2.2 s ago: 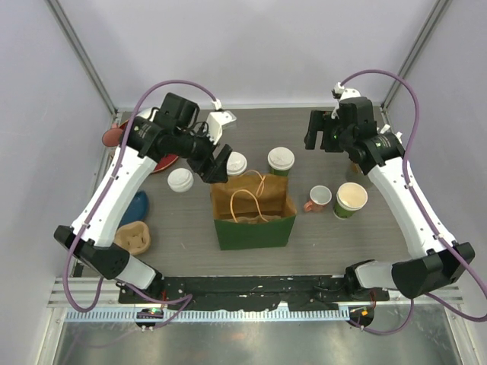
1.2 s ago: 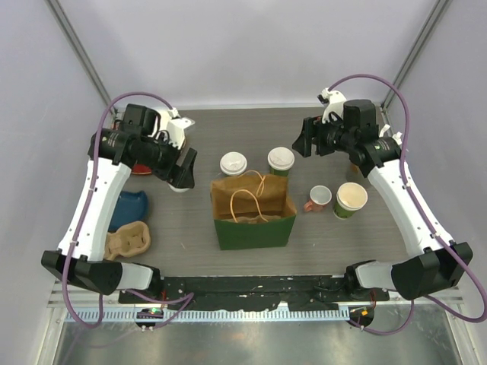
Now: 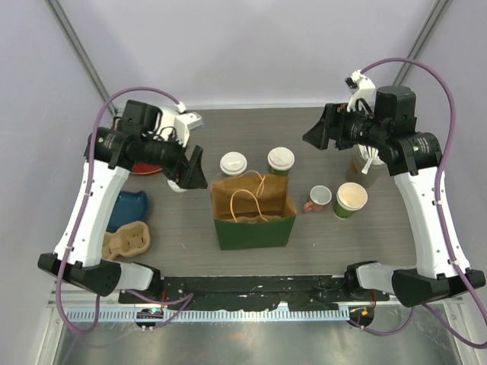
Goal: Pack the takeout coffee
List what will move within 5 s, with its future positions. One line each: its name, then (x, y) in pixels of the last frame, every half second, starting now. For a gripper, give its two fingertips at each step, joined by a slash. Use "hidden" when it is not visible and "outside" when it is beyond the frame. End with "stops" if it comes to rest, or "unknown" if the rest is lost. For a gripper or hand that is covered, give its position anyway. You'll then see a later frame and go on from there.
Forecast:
green paper bag with handles: (253, 212) (253, 212) (252, 211) (248, 209) (251, 224) (250, 227) (256, 215) (262, 216) (262, 229) (247, 242) (250, 230)
brown cardboard cup carrier: (253, 224) (253, 224) (253, 223) (252, 218) (252, 229) hidden (259, 220) (262, 226) (262, 236) (251, 245) (252, 238)
robot's left gripper: (195, 172)/(208, 185) (218, 161)/(230, 179) (223, 182)/(226, 192) (227, 179)/(227, 179) (231, 190)/(231, 191) (235, 194)/(235, 194) (236, 194)/(236, 194) (242, 195)/(242, 195) (235, 205)/(235, 205) (227, 218)/(227, 218) (223, 213)/(223, 213)
robot's right gripper: (305, 137)/(325, 134) (300, 152)/(317, 152) (294, 139)/(310, 140) (296, 140)/(311, 136) (286, 149)/(299, 141) (286, 146)/(298, 140) (285, 138)/(298, 135) (283, 133)/(295, 130) (273, 128)/(285, 123) (272, 151)/(282, 143) (269, 166)/(277, 156)

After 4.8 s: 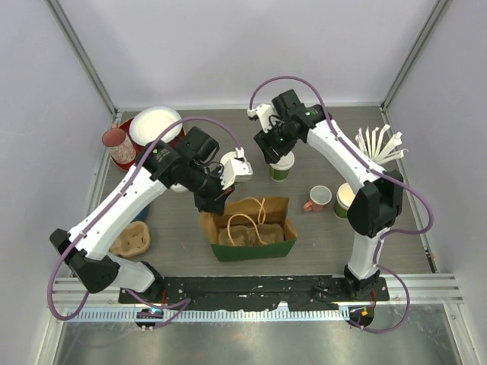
green paper bag with handles: (250, 230) (251, 231) (253, 232) (253, 232) (254, 232) (255, 232) (256, 231) (256, 219) (254, 199) (255, 197) (258, 198)
green coffee cup with white lid: (280, 163) (280, 163) (280, 163) (279, 162) (281, 164) (283, 165) (285, 166) (284, 148) (285, 135) (286, 146) (274, 168)
brown cardboard cup carrier: (251, 238) (253, 240) (254, 241) (254, 241) (255, 241) (256, 241) (256, 242) (255, 231) (251, 210) (255, 210) (257, 210)
robot's left gripper: (223, 213)/(223, 213) (225, 214)/(225, 214) (225, 215)/(225, 215) (225, 214)/(225, 214) (226, 211)/(226, 211) (226, 209)/(226, 210) (227, 207)/(227, 208) (230, 199)/(230, 199) (230, 181)/(230, 181) (233, 177)/(233, 177) (231, 174)/(231, 175)
robot's right gripper: (268, 162)/(277, 152) (272, 166)/(281, 152) (276, 172)/(281, 160) (275, 167)/(278, 161) (276, 163)/(276, 163) (277, 162)/(277, 162) (280, 159)/(280, 159) (283, 139)/(284, 139) (287, 126)/(288, 126) (302, 144)/(303, 143) (279, 169)/(279, 168)

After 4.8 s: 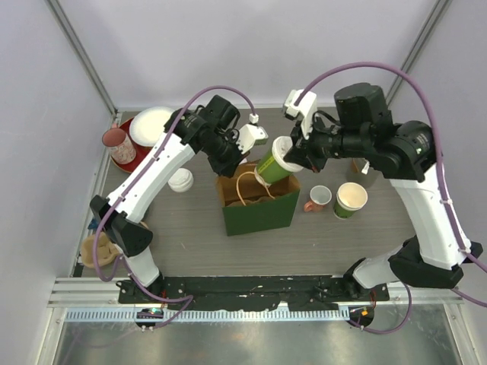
green paper bag with handles: (258, 198) (257, 198) (257, 197) (257, 198) (257, 197) (256, 200) (256, 203) (255, 205) (255, 208) stops
green coffee cup with white lid: (277, 162) (268, 182) (271, 185) (269, 192) (264, 201) (265, 204) (275, 209) hidden hidden hidden hidden
robot's left gripper: (232, 175)/(232, 175) (232, 175)/(233, 175) (232, 175)/(232, 175) (231, 178)/(231, 178) (235, 183)/(235, 183) (236, 192)/(236, 192) (235, 193)/(235, 193) (231, 190)/(231, 190) (232, 187)/(232, 187) stops
robot's right gripper: (285, 158)/(285, 157) (269, 176)/(269, 176) (270, 180)/(270, 179) (265, 191)/(265, 191) (267, 204)/(267, 204) (259, 206)/(259, 205) (269, 208)/(270, 207) (269, 214)/(269, 213) (269, 217)/(270, 216) (267, 220)/(272, 209) (265, 219)/(273, 201)

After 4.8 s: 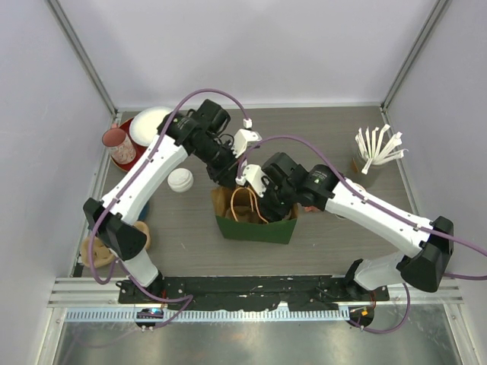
green paper bag with handles: (255, 211) (255, 211) (258, 211) (256, 213) (259, 211) (261, 205) (260, 203) (260, 202) stops
green coffee cup with white lid: hidden (275, 217) (277, 217) (274, 217) (277, 215) (276, 209) (274, 206) (274, 206) (273, 203) stops
robot's left gripper: (234, 187)/(234, 187) (234, 188)/(234, 188) (234, 187)/(234, 187) (234, 186)/(234, 186) (237, 185)/(237, 185) (237, 182)/(237, 182) (237, 183)/(237, 183) (237, 180)/(238, 184) (235, 166)/(241, 180) (235, 155)/(243, 173) (218, 130)/(233, 149)
robot's right gripper: (265, 219)/(272, 203) (265, 218)/(274, 199) (261, 213)/(271, 193) (262, 210)/(271, 189) (262, 204)/(272, 184) (268, 201)/(279, 183) (265, 199)/(276, 180) (258, 190)/(272, 171) (255, 178)/(271, 159) (258, 157)/(276, 141) (257, 145)/(274, 131)

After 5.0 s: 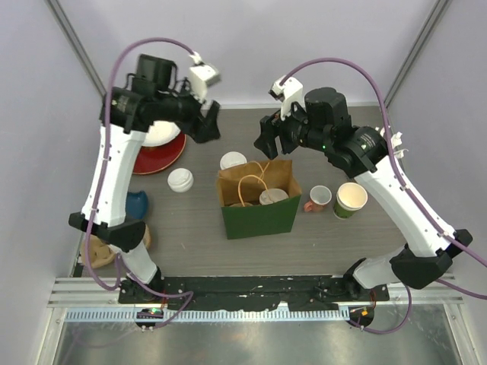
green coffee cup with white lid: (234, 167) (234, 167) (234, 167) (234, 167) (234, 167) (234, 167) (234, 167) (234, 167) (227, 163) (213, 145) (215, 141)
robot's left gripper: (206, 121)/(221, 136) (194, 139)/(198, 152) (218, 155)/(215, 171) (224, 166)/(222, 178) (231, 167)/(229, 179) (233, 166)/(231, 177) (231, 166)/(230, 173) (230, 170)/(230, 170) (227, 162)/(227, 162) (216, 146)/(216, 146) (202, 117)/(202, 117)
robot's right gripper: (256, 143)/(274, 129) (256, 142)/(273, 130) (259, 149)/(276, 137) (261, 150)/(278, 139) (265, 152)/(282, 141) (267, 154)/(284, 143) (269, 154)/(286, 144) (271, 154)/(288, 144) (270, 152)/(288, 142) (268, 139)/(286, 130) (271, 134)/(291, 128)

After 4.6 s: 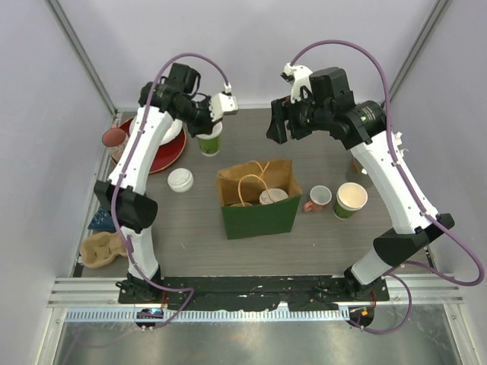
green coffee cup with white lid: (208, 138) (217, 142) (225, 147) (229, 162) (230, 186) (234, 196) (239, 202) (243, 206) (248, 204) (251, 197) (247, 197)
robot's left gripper: (212, 133)/(212, 133) (201, 120)/(201, 120) (219, 139)/(219, 139) (231, 164)/(231, 165) (232, 187)/(232, 188) (241, 190)/(241, 190) (243, 198)/(243, 199) (244, 203)/(245, 203) (245, 209)/(245, 210) (256, 196)/(256, 196) (249, 192)/(249, 192)
robot's right gripper: (268, 135)/(287, 127) (271, 135)/(291, 130) (277, 139)/(298, 137) (282, 149)/(301, 148) (288, 172)/(299, 173) (291, 176)/(294, 176) (293, 178)/(294, 178) stops

